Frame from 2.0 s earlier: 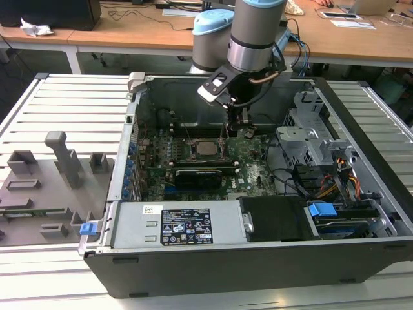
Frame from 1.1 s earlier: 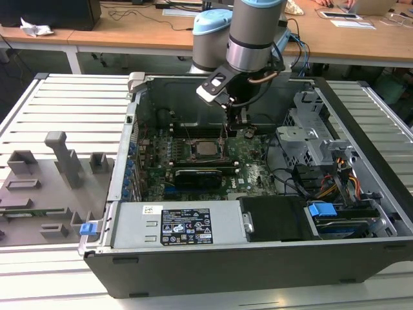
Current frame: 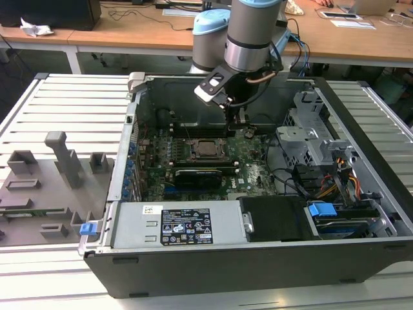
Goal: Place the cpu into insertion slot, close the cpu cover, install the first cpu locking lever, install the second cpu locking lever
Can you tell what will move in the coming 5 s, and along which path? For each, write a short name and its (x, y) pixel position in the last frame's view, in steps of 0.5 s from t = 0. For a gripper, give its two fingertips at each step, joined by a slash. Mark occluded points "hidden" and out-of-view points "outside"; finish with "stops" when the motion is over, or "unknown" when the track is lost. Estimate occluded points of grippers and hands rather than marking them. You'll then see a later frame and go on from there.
gripper: (229, 136)/(229, 136) (226, 136)/(226, 136) (225, 136)/(225, 136) (224, 136)/(224, 136) (223, 137)/(223, 136) (223, 137)/(223, 136) (222, 137)/(222, 136) stops

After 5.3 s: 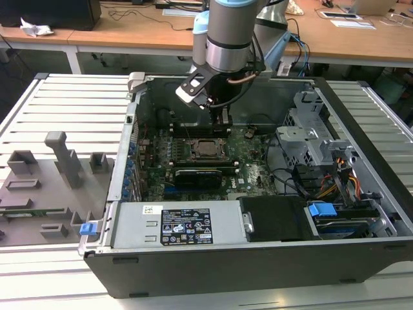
gripper: (216, 137)/(216, 137) (211, 137)/(211, 137) (210, 138)/(210, 137) (208, 138)/(208, 137) (208, 137)/(208, 137) (208, 134)/(208, 134) (209, 129)/(208, 129) (209, 126)/(209, 126) (208, 127)/(208, 127) (208, 127)/(208, 127) (208, 121)/(208, 121)

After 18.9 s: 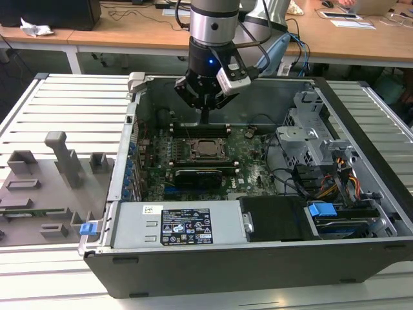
gripper: (204, 123)/(204, 123) (203, 124)/(203, 124) (203, 125)/(202, 125) (202, 125)/(201, 125) (201, 126)/(200, 126) (199, 126)/(199, 126) (198, 127)/(198, 127) (197, 127)/(197, 127) (196, 128)/(196, 128) (192, 130)/(192, 130) (187, 131)/(187, 131)

